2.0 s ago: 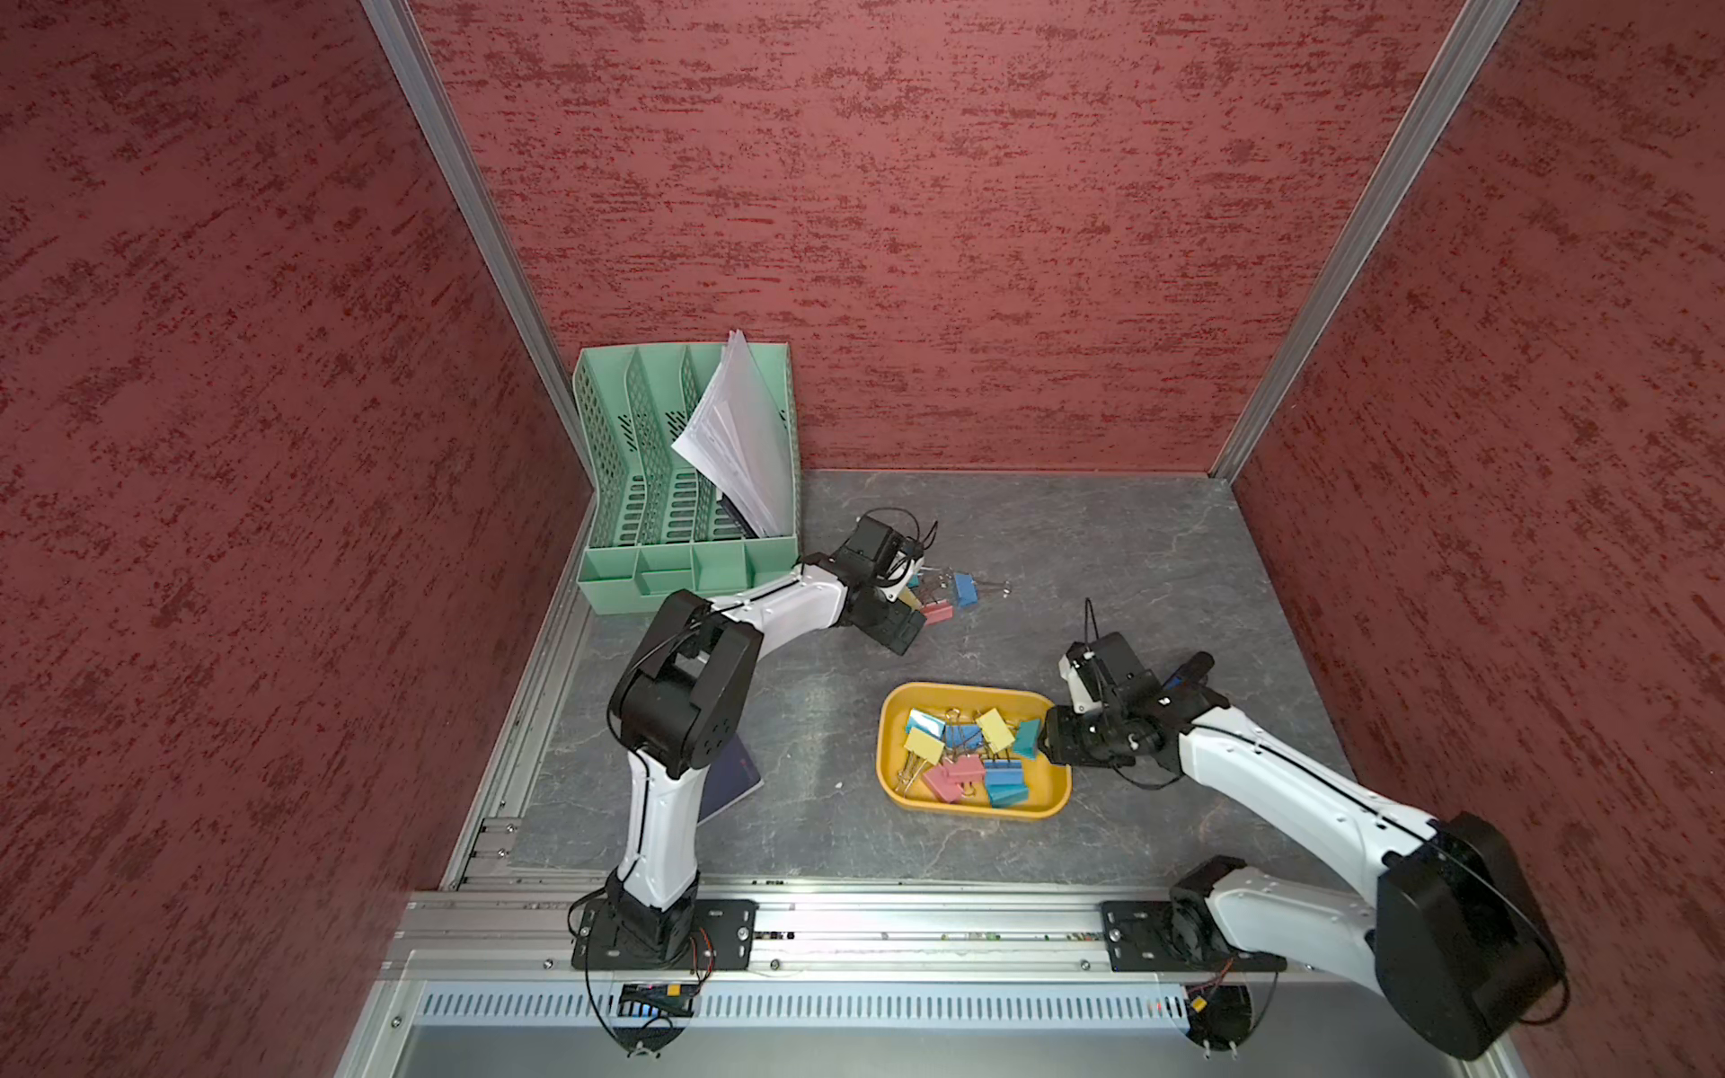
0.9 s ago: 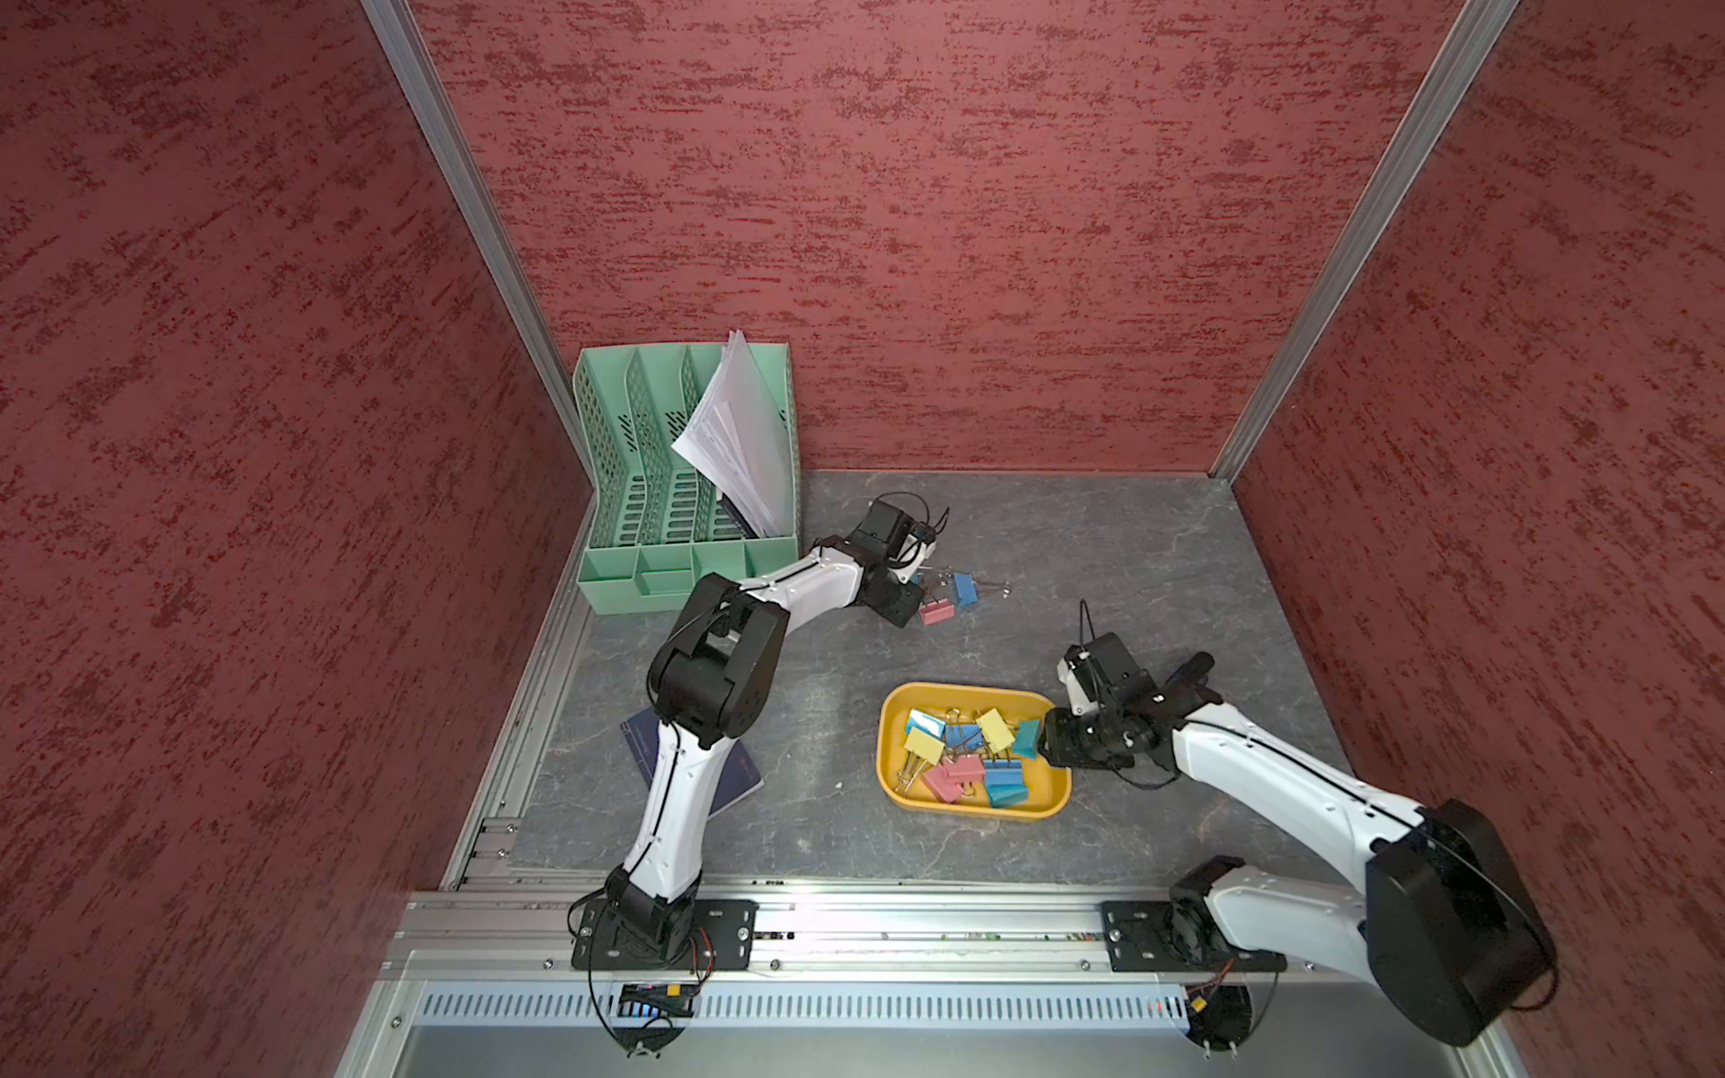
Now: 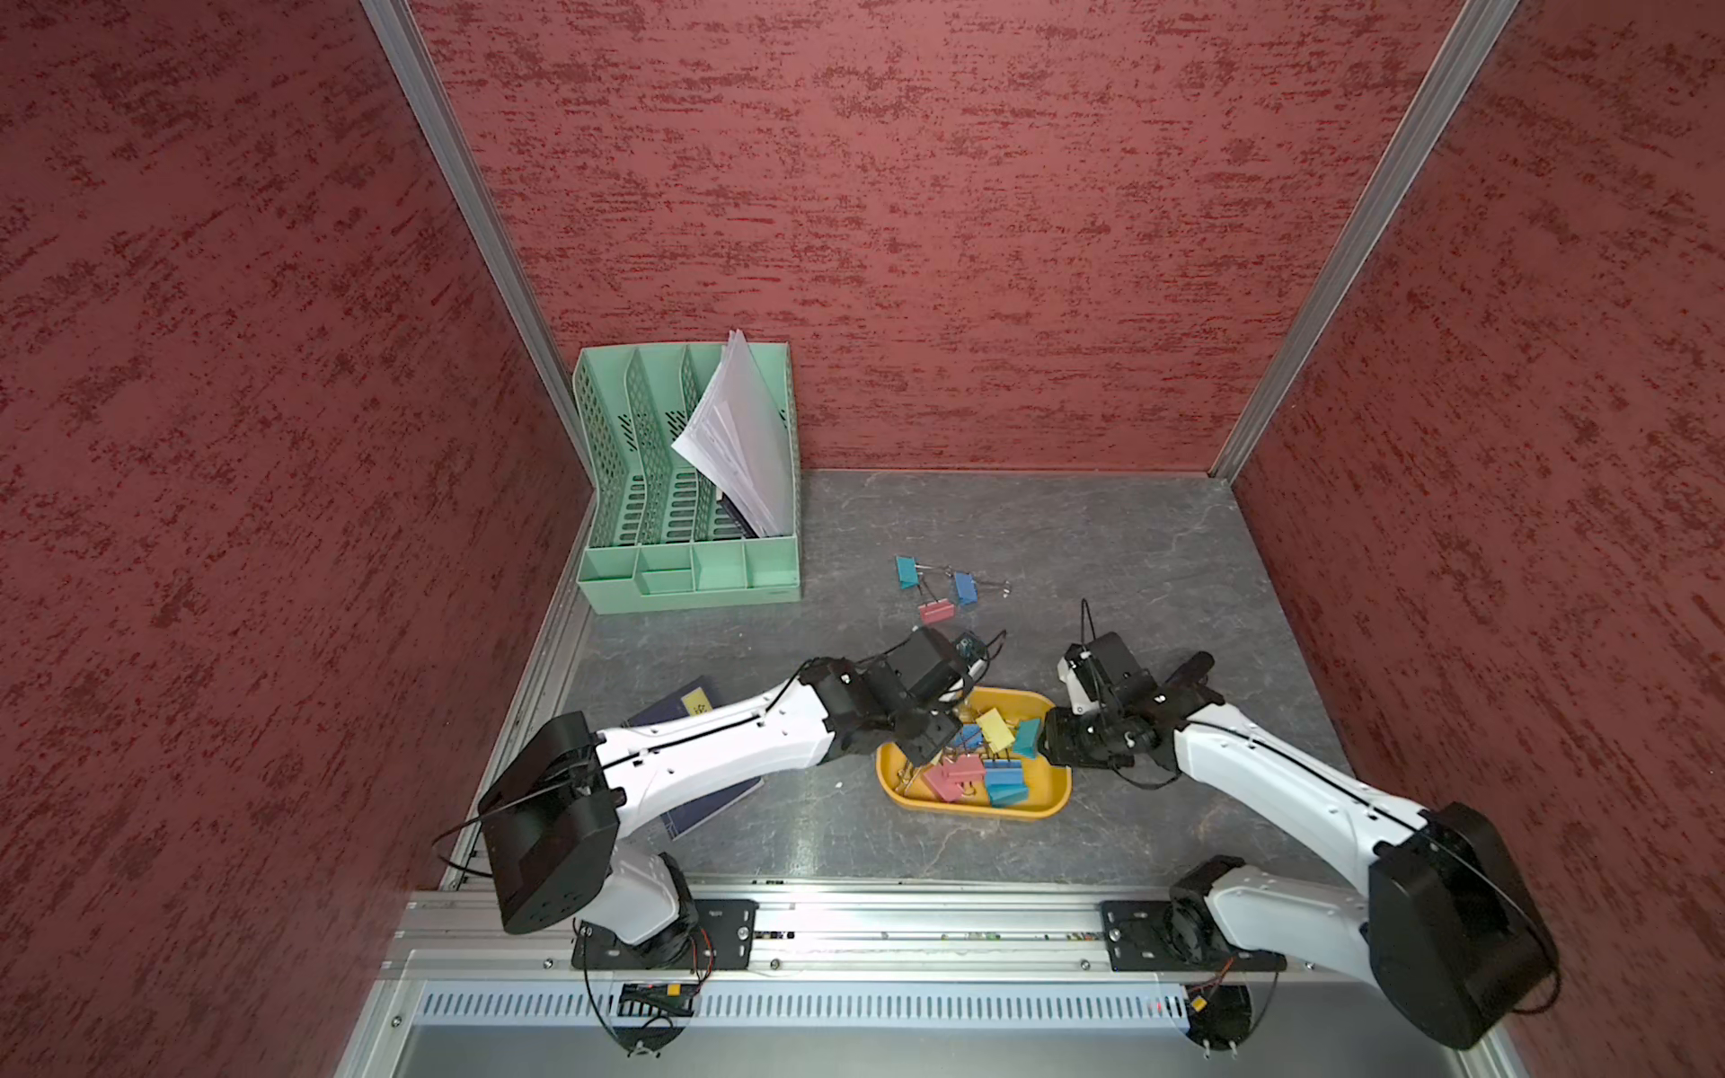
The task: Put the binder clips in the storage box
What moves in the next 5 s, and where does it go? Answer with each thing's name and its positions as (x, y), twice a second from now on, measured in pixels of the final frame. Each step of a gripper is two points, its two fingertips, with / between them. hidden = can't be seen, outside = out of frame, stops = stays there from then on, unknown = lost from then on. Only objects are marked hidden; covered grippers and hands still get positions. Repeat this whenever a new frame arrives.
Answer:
teal binder clip: (908, 571) hidden hidden (908, 571) (908, 575) (895, 586) (869, 625) hidden hidden hidden hidden
robot's left gripper: (919, 697)/(948, 728) (901, 722)/(956, 772) (885, 563)/(904, 572) (905, 544)/(916, 549) (925, 538)/(935, 544) (912, 560)/(922, 566) (842, 605)/(867, 616) (830, 571)/(887, 594) (825, 622)/(877, 649) (837, 634)/(877, 656) (844, 640)/(872, 655)

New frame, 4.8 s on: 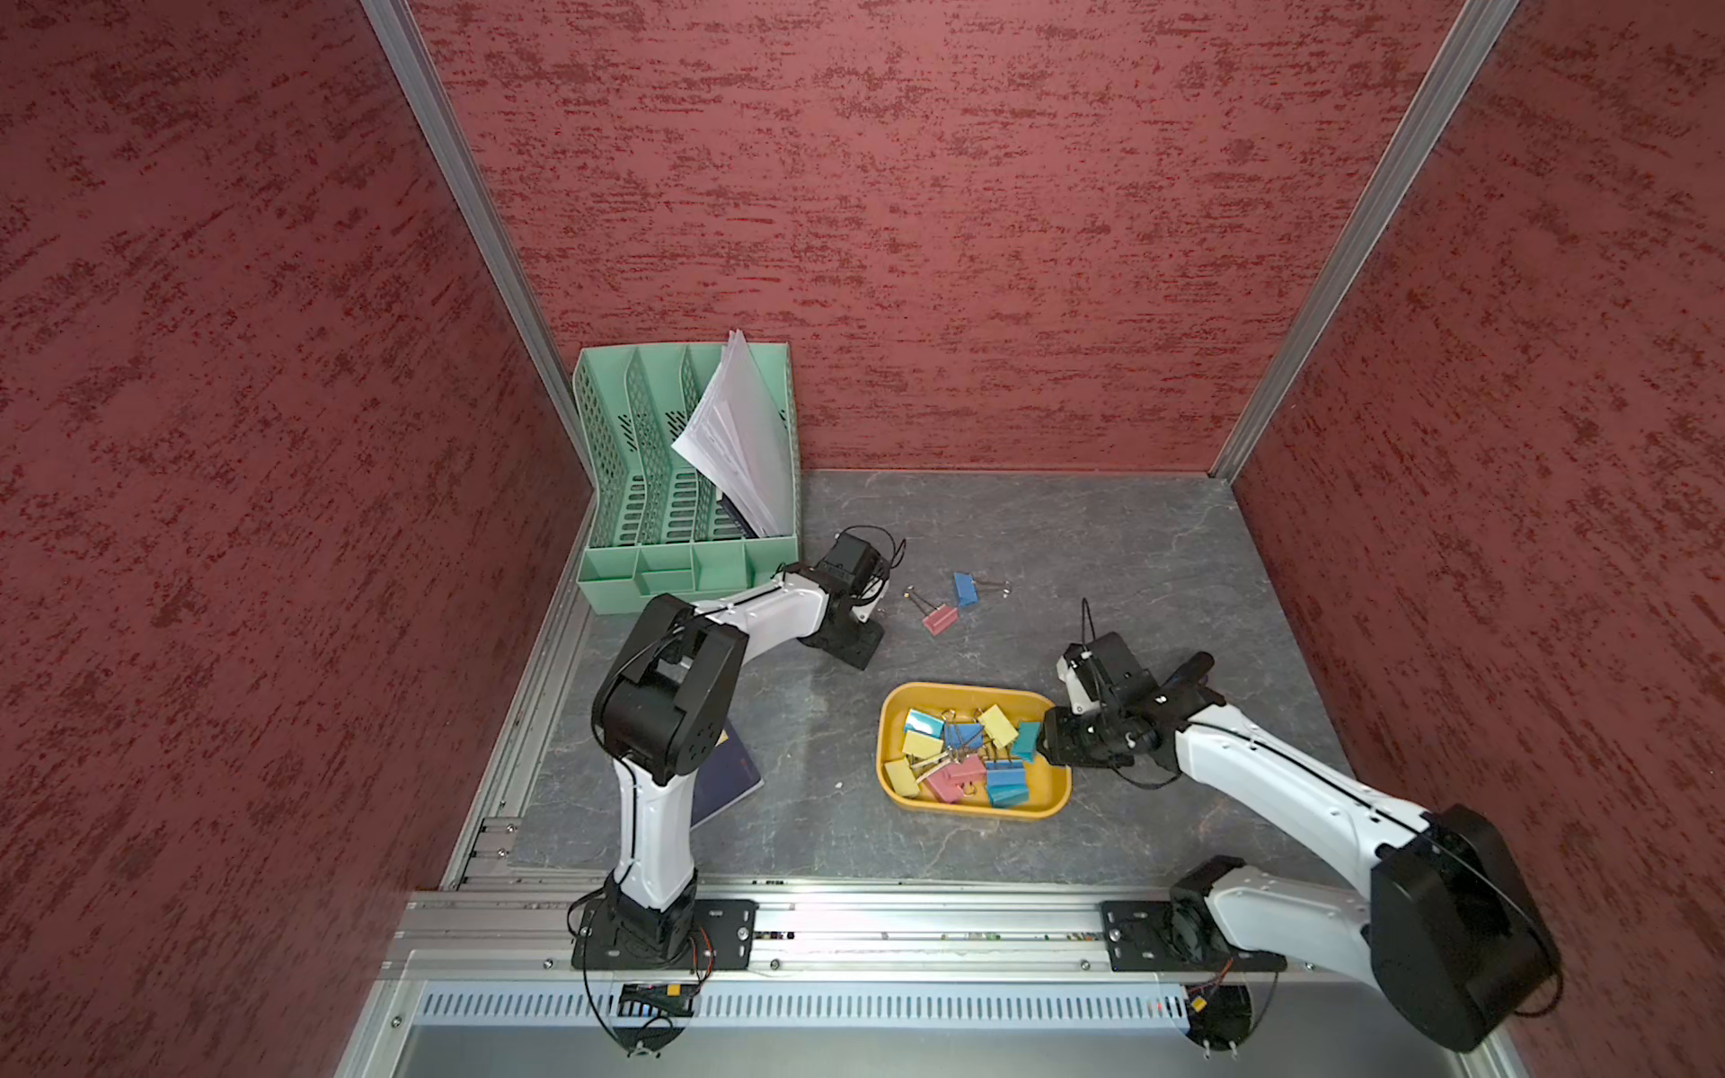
robot's left gripper: (842, 640)/(870, 655) (876, 622)/(904, 642) (933, 699)/(964, 724) (921, 725)/(973, 758) (912, 720)/(969, 748) (892, 738)/(950, 764) stops
robot's right gripper: (1037, 747)/(1067, 749) (1035, 746)/(1068, 748) (1020, 704)/(1067, 704) (1003, 605)/(1036, 607) (1004, 581)/(1006, 581) (994, 575)/(995, 575) (1007, 615)/(1010, 615) (968, 577)/(1012, 576) (946, 602)/(988, 584) (945, 591)/(983, 572) (947, 598)/(976, 584)

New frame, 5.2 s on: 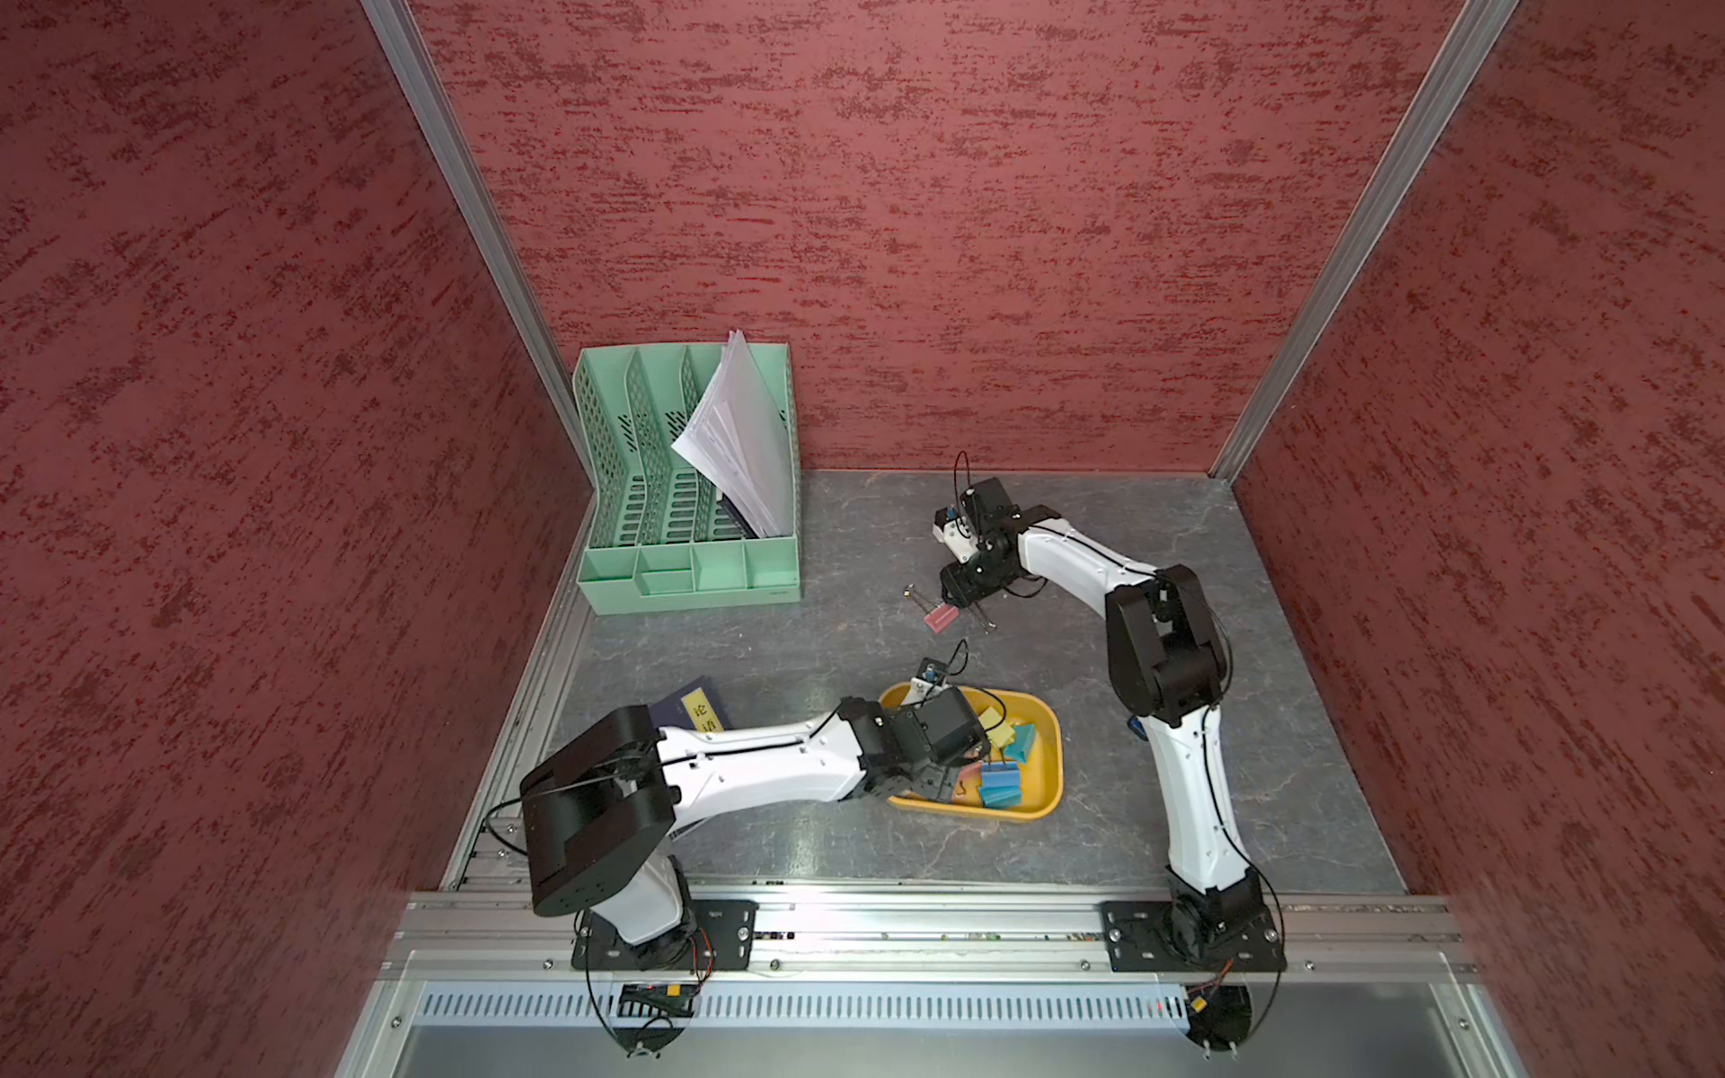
blue binder clip: hidden (997, 579) hidden (981, 749) (988, 755) stops
pink binder clip: (943, 617) (943, 617) (943, 617) (943, 617) (943, 617) hidden (943, 617) (942, 620) hidden hidden (857, 633)
robot's left gripper: (886, 738)/(943, 761) (884, 738)/(945, 762) (884, 713)/(953, 736) (851, 672)/(921, 684) (869, 635)/(933, 649) (895, 622)/(952, 635) (924, 598)/(959, 608) (965, 591)/(973, 594) (936, 625)/(942, 627) (882, 619)/(930, 635) (823, 618)/(878, 635)
robot's right gripper: (949, 596)/(974, 585) (979, 570)/(1009, 559) (973, 690)/(1003, 678) (953, 740)/(999, 723) (1025, 725)/(1079, 719) (1045, 753)/(1083, 751) stops

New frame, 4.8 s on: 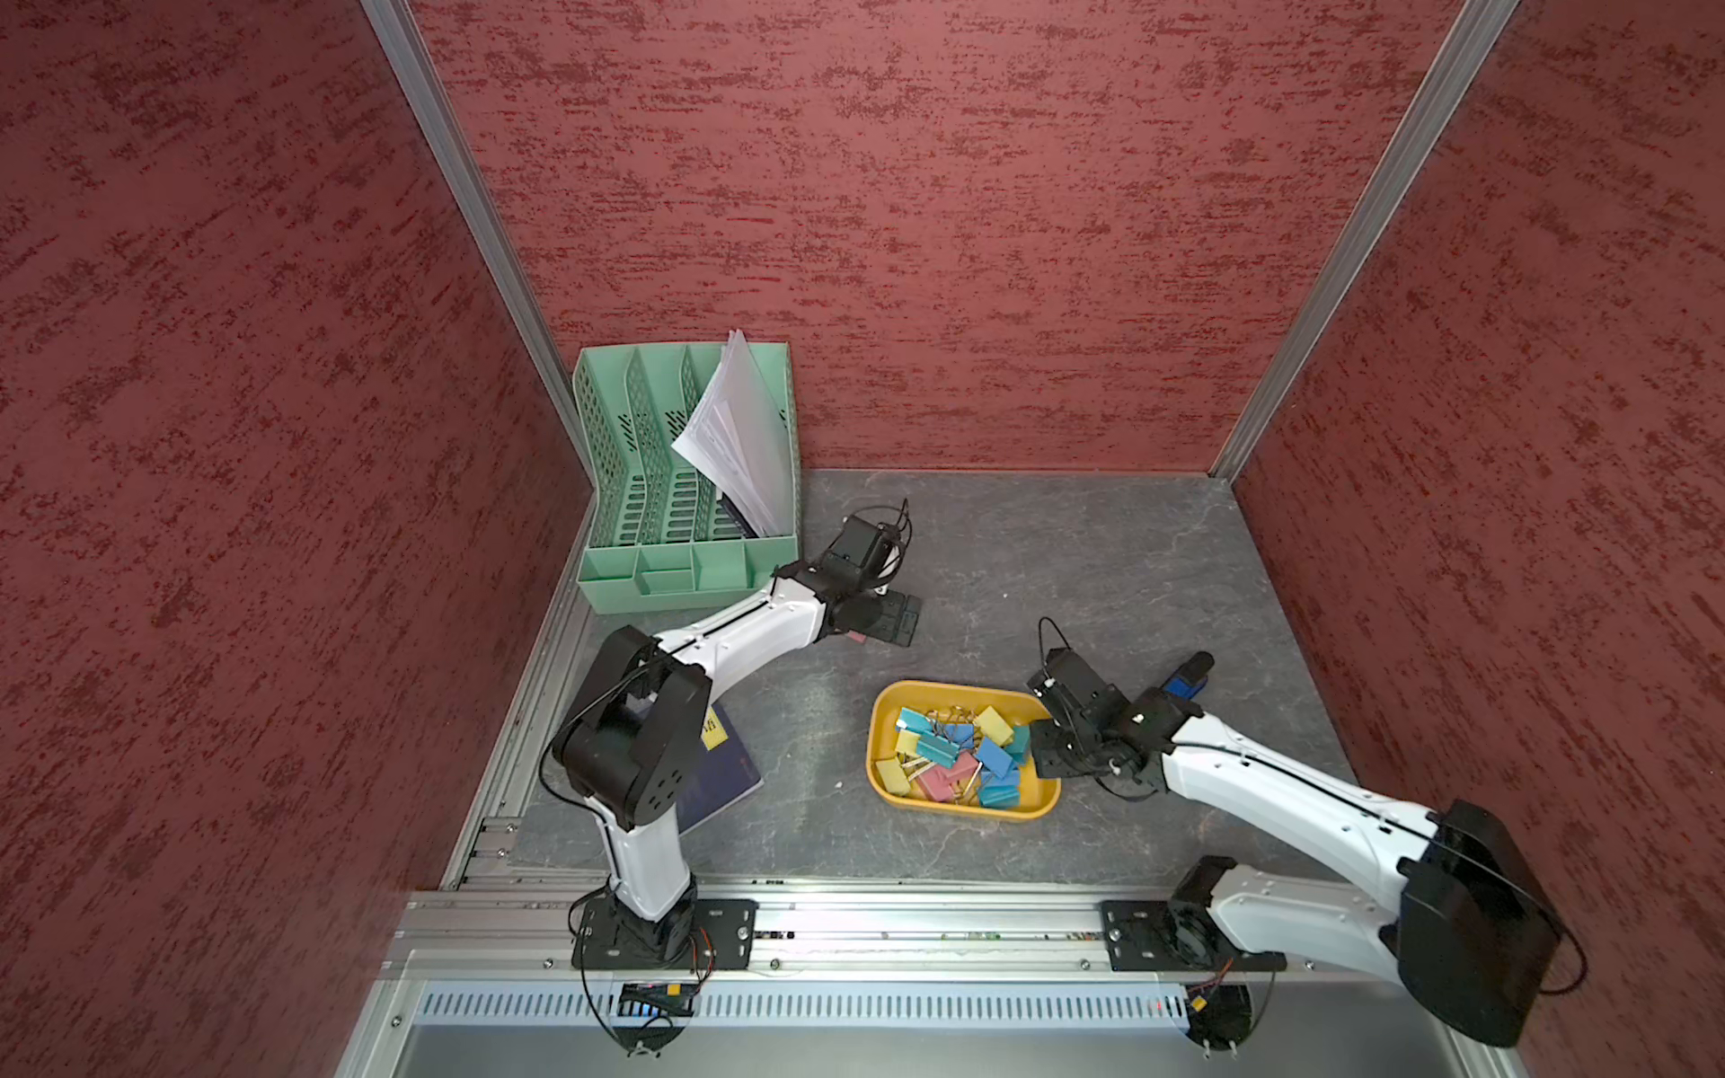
pink binder clip: (857, 633) hidden hidden hidden hidden hidden hidden hidden hidden (914, 747) (914, 747)
robot's left gripper: (856, 603)/(912, 621) (815, 625)/(870, 640) (824, 625)/(875, 639) (841, 624)/(870, 633) (868, 605)/(901, 619) (901, 712)/(933, 732) (890, 724)/(922, 742) (896, 740)/(930, 760) (887, 717)/(949, 753) (810, 599)/(883, 611) (727, 587)/(799, 585)
robot's right gripper: (1035, 751)/(1071, 748) (1035, 752)/(1071, 749) (1035, 753)/(1071, 749) (1035, 752)/(1072, 749) (1035, 752)/(1072, 748) (1035, 751)/(1072, 747) (1035, 751)/(1071, 747) (1034, 751)/(1071, 747) (1030, 751)/(1075, 746) (1035, 688)/(1103, 687) (1059, 643)/(1127, 649)

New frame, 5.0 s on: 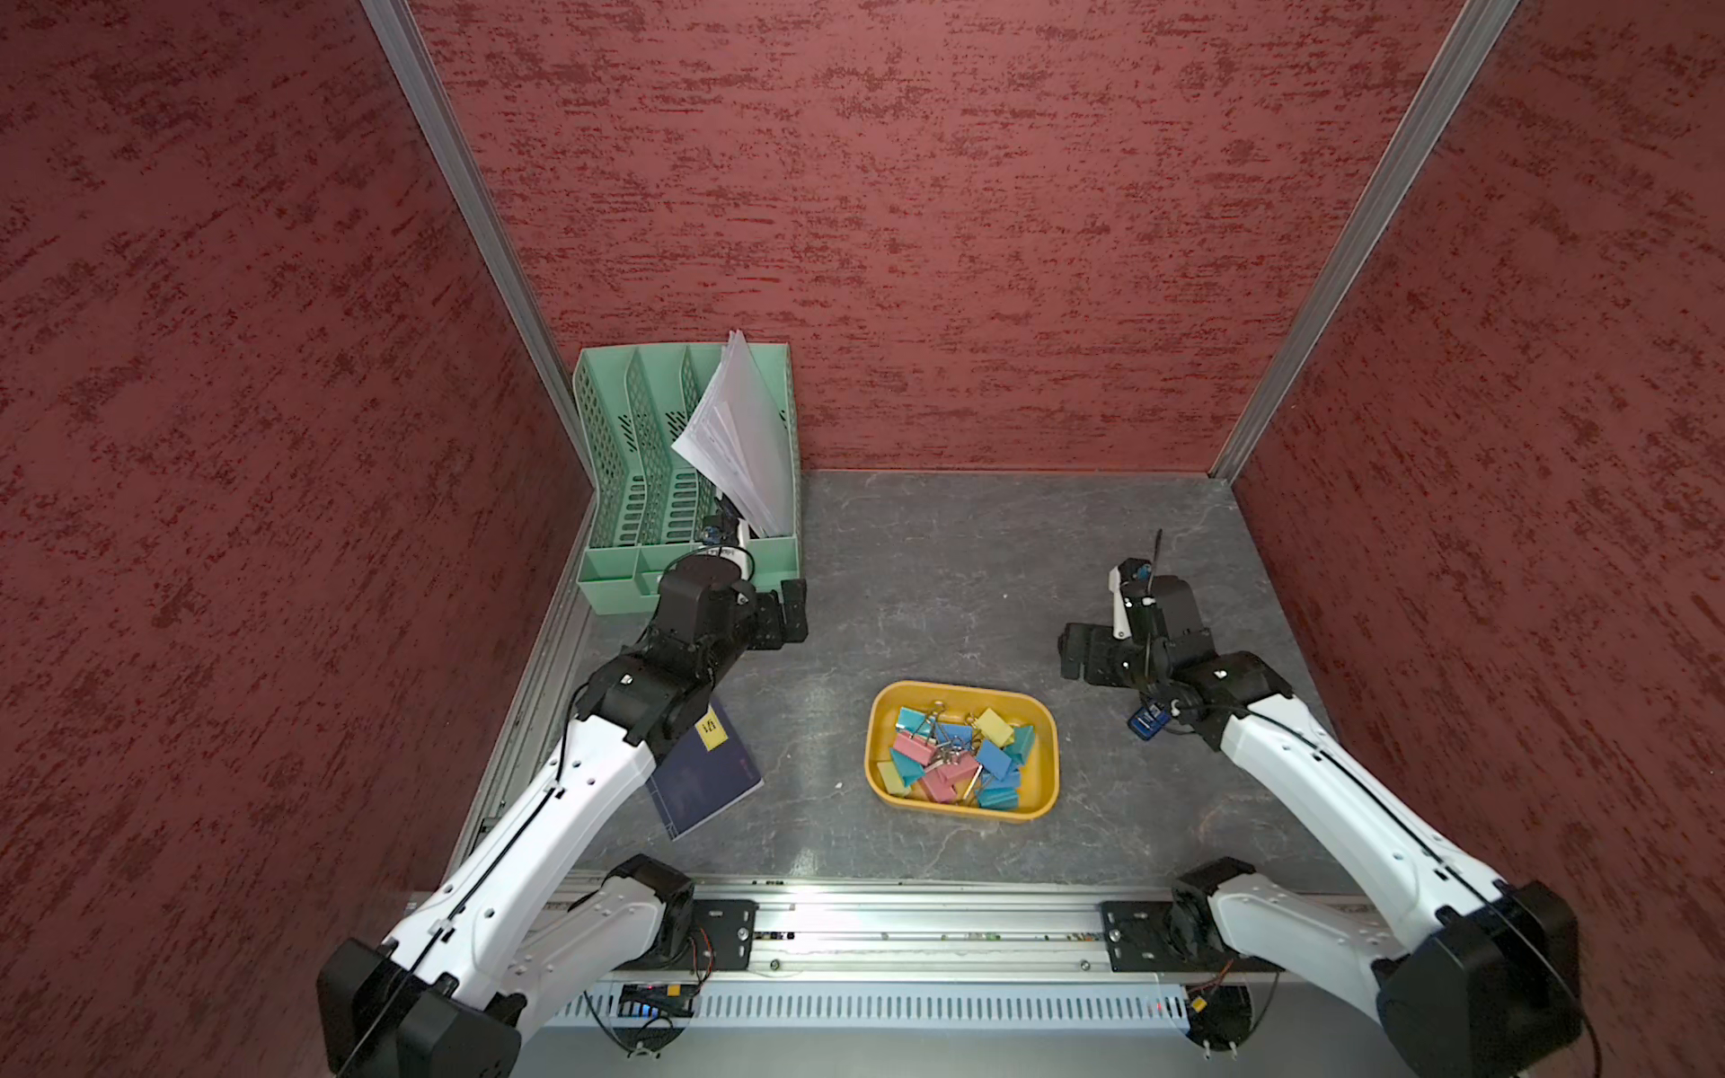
robot's left gripper: (730, 585)/(802, 584) (715, 619)/(786, 615) (722, 629)/(793, 625) (721, 629)/(793, 625) (728, 631)/(799, 628) (723, 643)/(793, 640) (704, 632)/(775, 627) (668, 623)/(740, 615) (656, 624)/(722, 614) (668, 605)/(731, 599) (668, 605)/(732, 599)
robot's right gripper: (1061, 642)/(1128, 648) (1000, 694)/(1052, 690) (942, 784)/(969, 771) (917, 757)/(948, 745) (957, 728)/(993, 718) (1017, 661)/(1080, 654) (1006, 649)/(1063, 640) (1031, 648)/(1094, 637) (1103, 613)/(1172, 619) stops

